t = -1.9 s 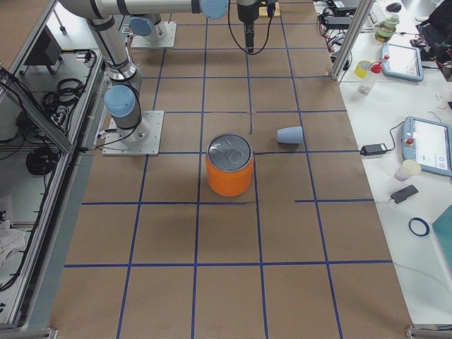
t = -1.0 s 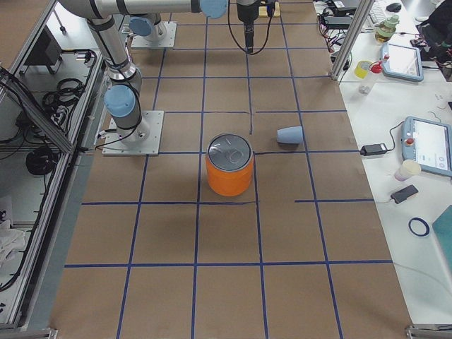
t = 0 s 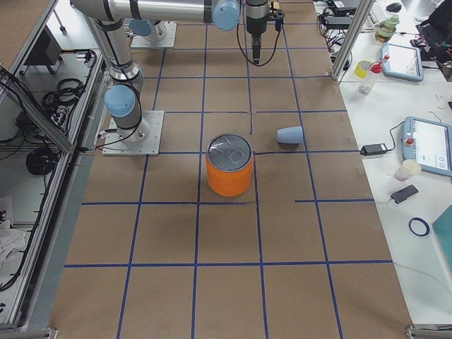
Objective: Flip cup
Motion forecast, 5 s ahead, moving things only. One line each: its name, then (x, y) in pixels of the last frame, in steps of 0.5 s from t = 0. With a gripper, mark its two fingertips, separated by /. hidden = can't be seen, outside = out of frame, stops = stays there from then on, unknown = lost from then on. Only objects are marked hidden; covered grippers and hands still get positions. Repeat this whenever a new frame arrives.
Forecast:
light blue cup: (290, 135) (290, 135) (290, 135) (290, 135) (290, 135) (285, 116) (279, 93) (272, 76) (266, 71) (259, 65) (258, 65)
left gripper: (256, 64)/(256, 55) (270, 94)/(269, 84) (284, 124)/(283, 112) (291, 140)/(290, 128) (292, 143)/(291, 131) (288, 122)/(285, 111) (284, 97)/(277, 88) (280, 77)/(270, 71) (273, 70)/(261, 67) (267, 63)/(253, 63) (265, 62)/(250, 62)

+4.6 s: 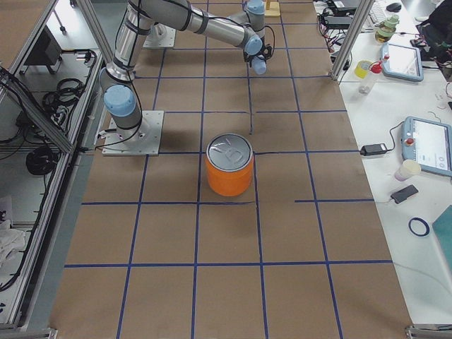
left gripper: (266, 61)/(251, 62) (265, 62)/(249, 62) (264, 62)/(247, 62) (260, 55)/(242, 55) (253, 42)/(234, 41) (246, 29)/(225, 28) (247, 36)/(234, 32) (249, 43)/(242, 35) (247, 45)/(245, 37) (243, 45)/(243, 37) (243, 46)/(242, 38)
right gripper: outside outside outside outside outside outside outside (255, 38)/(261, 35) (256, 44)/(261, 40) (253, 52)/(259, 48) (254, 54)/(260, 51)

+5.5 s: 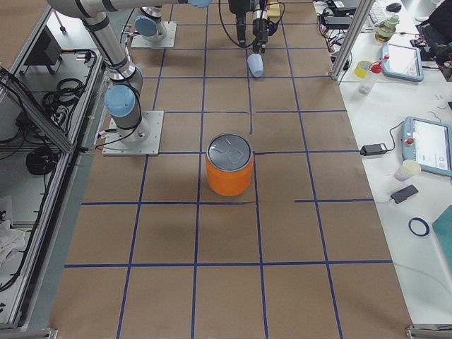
light blue cup: (256, 65) (257, 65) (258, 65) (262, 60) (268, 51) (271, 40) (272, 28) (272, 18) (276, 24) (276, 26) (275, 28)
right gripper: (256, 55)/(263, 53) (258, 56)/(263, 54) (261, 57)/(263, 55) (265, 53)/(266, 51) (272, 44)/(272, 42) (274, 34)/(274, 32) (273, 25)/(273, 23) (272, 17)/(272, 15) (275, 24)/(275, 20) (275, 26)/(275, 23) (275, 28)/(275, 24)

